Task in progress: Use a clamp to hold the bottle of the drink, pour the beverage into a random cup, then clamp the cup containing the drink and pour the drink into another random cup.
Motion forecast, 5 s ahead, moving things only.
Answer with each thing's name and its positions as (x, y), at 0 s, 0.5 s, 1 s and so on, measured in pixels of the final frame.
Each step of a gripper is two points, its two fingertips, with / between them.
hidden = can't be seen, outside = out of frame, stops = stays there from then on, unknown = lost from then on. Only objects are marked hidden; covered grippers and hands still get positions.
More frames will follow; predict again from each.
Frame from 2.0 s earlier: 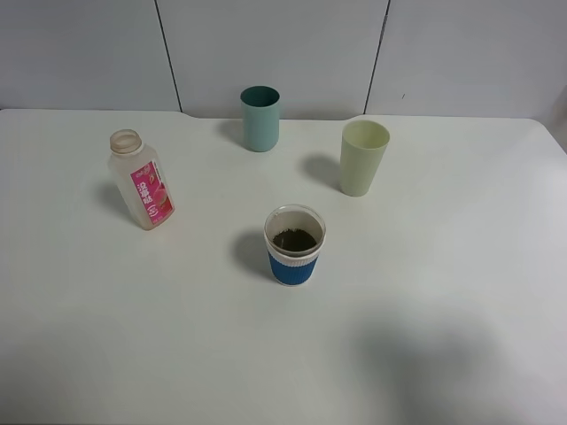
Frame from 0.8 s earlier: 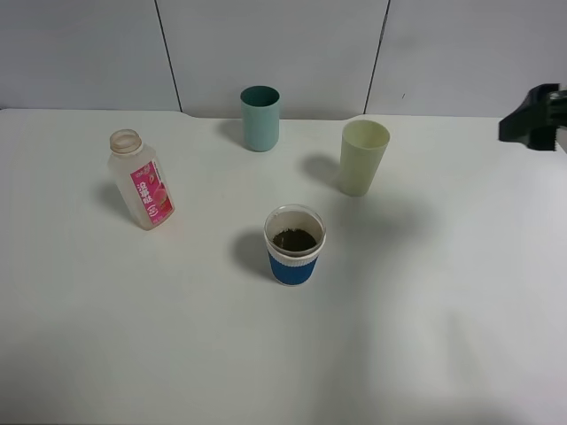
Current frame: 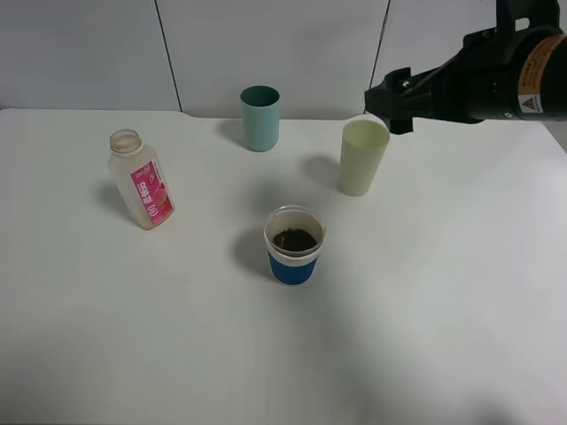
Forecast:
black robot gripper: (366, 99)/(461, 55) (319, 140)/(400, 94) (272, 182)/(340, 133) (251, 204)/(313, 153) (246, 212)/(310, 161) (242, 221)/(307, 169) (258, 253)/(321, 200) (289, 280)/(348, 227) (294, 287)/(351, 235) (284, 289)/(339, 238) (275, 287)/(331, 236)

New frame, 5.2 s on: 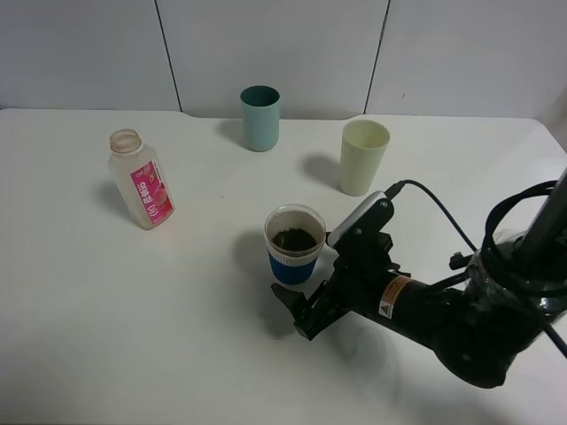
clear cup with blue sleeve: (294, 246) (294, 246) (294, 246) (294, 246) (294, 246) (293, 246) (292, 246) (285, 250) (285, 251) (294, 219) (343, 141)
black robot gripper: (271, 286)/(327, 235) (271, 297)/(326, 247) (266, 292)/(322, 243) (265, 292)/(322, 243) (264, 293)/(321, 244) (261, 295)/(320, 245) (257, 284)/(318, 235) (267, 279)/(308, 246) (268, 279)/(308, 246) (271, 241)/(314, 213) (313, 162)/(362, 140)

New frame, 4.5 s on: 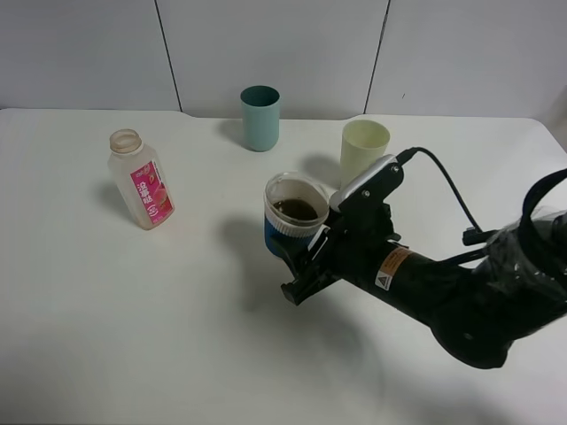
clear cup with blue sleeve: (294, 217) (345, 138) (392, 106) (434, 100) (447, 88) (484, 99) (495, 106) (505, 112) (505, 114) (502, 107) (477, 104)
black robot gripper: (271, 239)/(315, 211) (315, 159)/(364, 137) (358, 127)/(408, 106) (401, 113)/(448, 96) (419, 97)/(461, 83) (458, 106)/(497, 92) (470, 111)/(509, 98) (482, 116)/(520, 104) (483, 123)/(520, 106) (479, 122)/(517, 102) (453, 122)/(491, 97)

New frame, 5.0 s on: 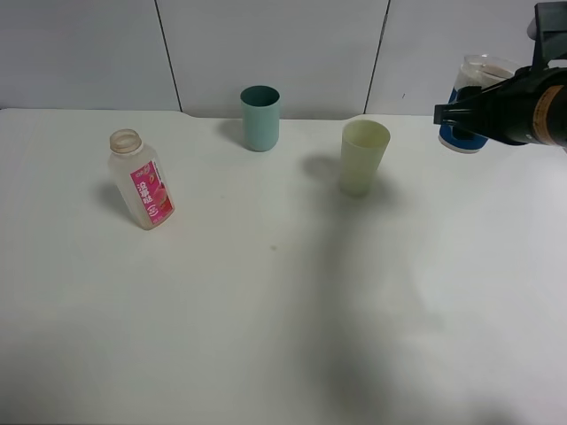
clear cup with blue sleeve: (477, 104) (457, 96) (441, 89) (435, 76) (414, 71) (408, 69) (410, 69) (413, 68) (416, 65) stops
black robot gripper: (453, 122)/(491, 97) (433, 115)/(471, 91) (419, 109)/(455, 86) (418, 99)/(449, 71) (405, 95)/(432, 63) (401, 93)/(426, 59) (404, 94)/(427, 59) (409, 93)/(428, 56) (415, 92)/(428, 52) (419, 92)/(427, 49) (423, 91)/(427, 46)

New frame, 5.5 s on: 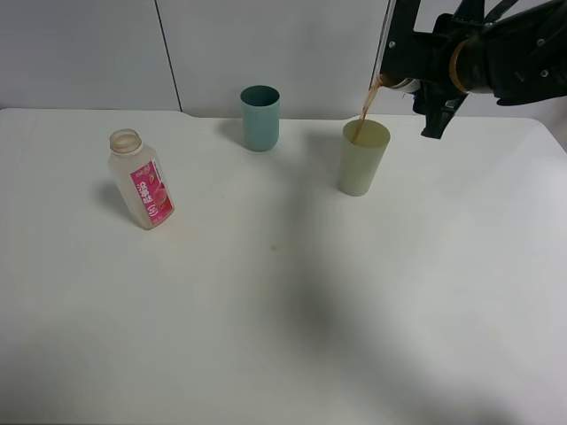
clear cup with blue sleeve: (419, 63) (420, 63) (420, 63) (421, 64) (423, 64) (425, 66) (428, 68) (430, 70) (429, 69) (420, 66) (400, 44)
black robot gripper: (427, 91)/(426, 44) (428, 91)/(426, 43) (428, 91)/(426, 43) (431, 91)/(425, 43) (435, 90)/(425, 42) (440, 89)/(424, 42) (446, 87)/(423, 43) (452, 83)/(422, 44) (449, 85)/(423, 43) (416, 91)/(432, 53) (379, 63)/(416, 40)

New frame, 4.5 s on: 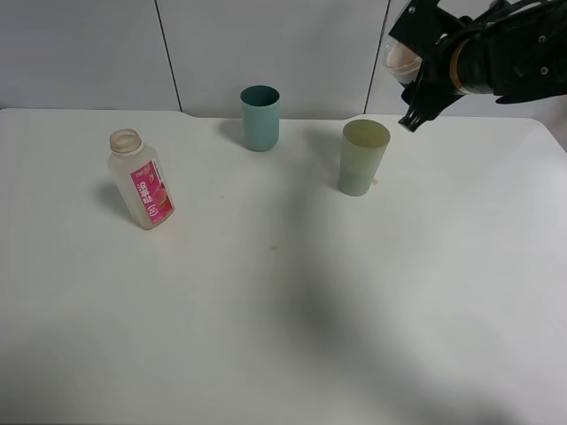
clear cup with blue sleeve: (420, 66) (399, 43) (303, 32) (225, 67) (227, 119) (243, 155) (257, 190) (264, 209) (275, 220) (283, 227) (283, 228)
black robot gripper: (415, 91)/(432, 53) (378, 61)/(415, 40) (282, 46)/(322, 28) (204, 90)/(247, 66) (208, 140)/(247, 116) (226, 178)/(264, 150) (241, 215)/(279, 185) (249, 234)/(286, 204) (260, 244)/(297, 214) (268, 251)/(306, 221) (268, 252)/(306, 222)

